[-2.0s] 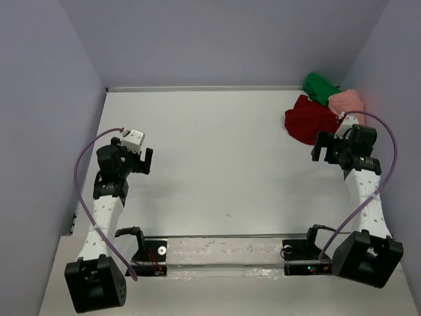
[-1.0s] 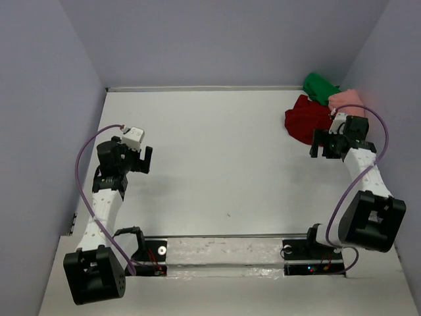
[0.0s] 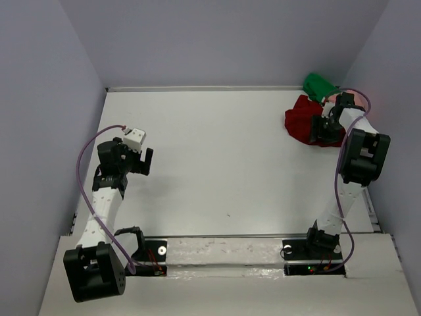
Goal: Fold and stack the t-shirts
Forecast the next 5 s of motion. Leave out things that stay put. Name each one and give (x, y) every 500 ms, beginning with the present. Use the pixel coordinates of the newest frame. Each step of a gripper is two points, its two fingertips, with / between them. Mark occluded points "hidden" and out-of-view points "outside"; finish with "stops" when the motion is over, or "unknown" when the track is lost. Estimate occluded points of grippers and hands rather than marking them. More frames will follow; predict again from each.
red t-shirt: (316, 123) (316, 123) (309, 126) (261, 157) (269, 163) (270, 162) (256, 161) (249, 161) (246, 161) stops
robot's right gripper: (309, 142)/(322, 143) (318, 143)/(318, 143) (303, 132)/(303, 132) (287, 119)/(287, 119) (282, 132)/(282, 132) (272, 128)/(272, 128) (222, 141)/(222, 141) (227, 168)/(236, 150) (274, 175)/(285, 166) (280, 177)/(290, 171) (276, 181)/(276, 181)

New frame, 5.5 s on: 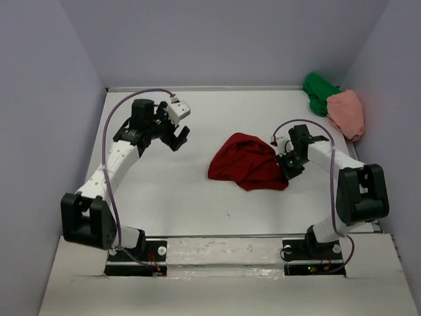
red t-shirt: (247, 163) (249, 163) (250, 163) (250, 163) (250, 163) (251, 162) (243, 134) (232, 132) (227, 135) (228, 155) (232, 174)
robot's left gripper: (173, 123)/(186, 139) (226, 132)/(233, 148) (238, 140)/(242, 158) (244, 127)/(250, 145) (251, 141)/(252, 145) (246, 136)/(246, 136) (205, 95)/(205, 95) (155, 111)/(155, 111) (143, 129)/(143, 129) (134, 145)/(152, 163) (138, 148)/(157, 166)
robot's right gripper: (283, 181)/(283, 181) (286, 178)/(286, 178) (286, 179)/(286, 179) (286, 179)/(286, 179) (286, 179)/(286, 179) (287, 178)/(287, 178) (294, 144)/(294, 144) (300, 118)/(300, 118) (301, 113)/(301, 113) (297, 141)/(297, 141) (296, 152)/(296, 152)

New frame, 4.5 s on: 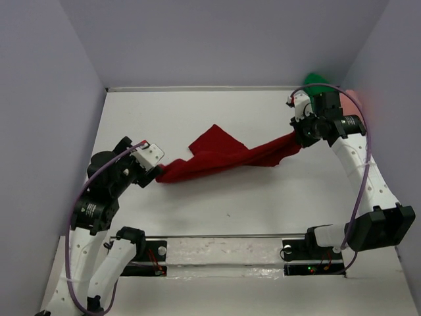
red t-shirt: (228, 155) (232, 174) (238, 174) (238, 174) (238, 174) (238, 174) (238, 173) (240, 167) (242, 140) (248, 128) (259, 137)
robot's left gripper: (134, 145)/(152, 164) (138, 148)/(157, 166) (156, 152)/(171, 170) (165, 150)/(178, 167) (157, 152)/(173, 168) (154, 154)/(170, 170) (153, 156)/(169, 171) (152, 156)/(168, 171) (150, 157)/(166, 172) (149, 157)/(166, 172) (160, 157)/(174, 173)
robot's right gripper: (297, 141)/(297, 141) (296, 152)/(296, 152) (299, 149)/(320, 138) (278, 133)/(283, 130) (254, 132)/(258, 130) (245, 144)/(250, 140) (247, 143)/(250, 141) (249, 135)/(249, 135) (261, 89)/(261, 89) (274, 76)/(274, 76) (298, 91)/(298, 91)

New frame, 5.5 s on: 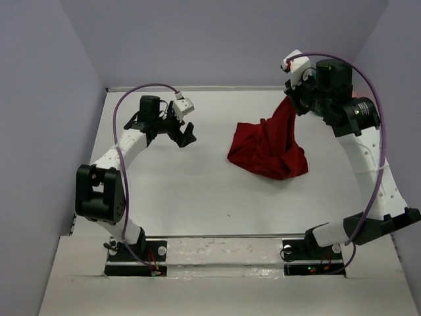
red t-shirt: (270, 146) (268, 150) (266, 155) (265, 155) (260, 158) (244, 153) (231, 164) (227, 164) (228, 152) (227, 137) (245, 148)
robot's left gripper: (186, 124)/(197, 139) (222, 133)/(232, 145) (232, 121)/(245, 129) (241, 130)/(255, 140) (244, 136)/(244, 136) (222, 132)/(222, 132) (193, 154)/(193, 154) (180, 160)/(180, 160) (172, 149)/(172, 149) (163, 130)/(163, 130) (166, 140)/(168, 143)
robot's right gripper: (290, 97)/(290, 97) (291, 136)/(291, 136) (288, 158)/(288, 158) (286, 167)/(286, 167) (287, 168)/(287, 168) (287, 157)/(287, 157) (288, 145)/(288, 145) (287, 125)/(287, 125) (290, 104)/(290, 104) (300, 82)/(300, 82) (309, 91)/(309, 91)

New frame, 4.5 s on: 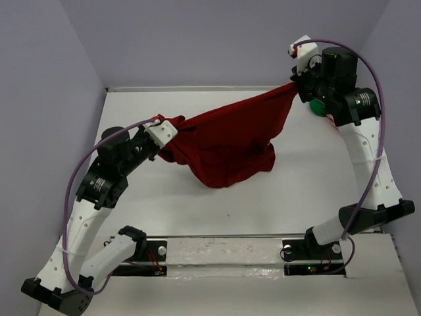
red t-shirt: (227, 137) (245, 148) (260, 155) (262, 160) (261, 162) (261, 163) (261, 164) (261, 164) (260, 164) (256, 163) (246, 163)
robot's left gripper: (163, 130)/(163, 130) (166, 140)/(168, 143) (161, 143)/(170, 165) (186, 160)/(191, 178) (195, 165)/(199, 183) (193, 166)/(197, 185) (204, 170)/(206, 187) (205, 173)/(207, 190) (208, 181)/(208, 183) (199, 168)/(199, 168) (178, 143)/(178, 143)
robot's right gripper: (300, 82)/(300, 82) (309, 91)/(309, 91) (310, 94)/(310, 94) (302, 118)/(302, 118) (298, 123)/(298, 123) (295, 128)/(295, 128) (294, 129)/(294, 129) (293, 131)/(293, 131) (292, 134)/(292, 134) (294, 135)/(294, 135) (292, 141)/(292, 141)

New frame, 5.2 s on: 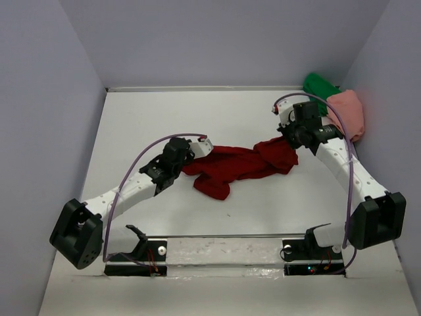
red t-shirt: (240, 164) (222, 144) (225, 111) (237, 118) (230, 142) (220, 129) (227, 95) (233, 126) (230, 146) (231, 150) (233, 155)
robot's left gripper: (176, 145)/(176, 145) (137, 119)/(137, 119) (124, 82)/(124, 82) (114, 90)/(114, 90) (110, 70)/(110, 70) (129, 72)/(129, 72) (110, 62)/(110, 62) (104, 93)/(104, 93) (135, 96)/(135, 96) (131, 105)/(151, 113) (140, 121)/(160, 133)
robot's right gripper: (291, 139)/(291, 139) (313, 104)/(313, 104) (320, 61)/(320, 61) (373, 82)/(373, 82) (354, 53)/(354, 53) (303, 53)/(303, 53) (334, 48)/(334, 48) (375, 57)/(375, 57) (303, 79)/(303, 79) (275, 105)/(293, 96) (303, 106)/(319, 101)

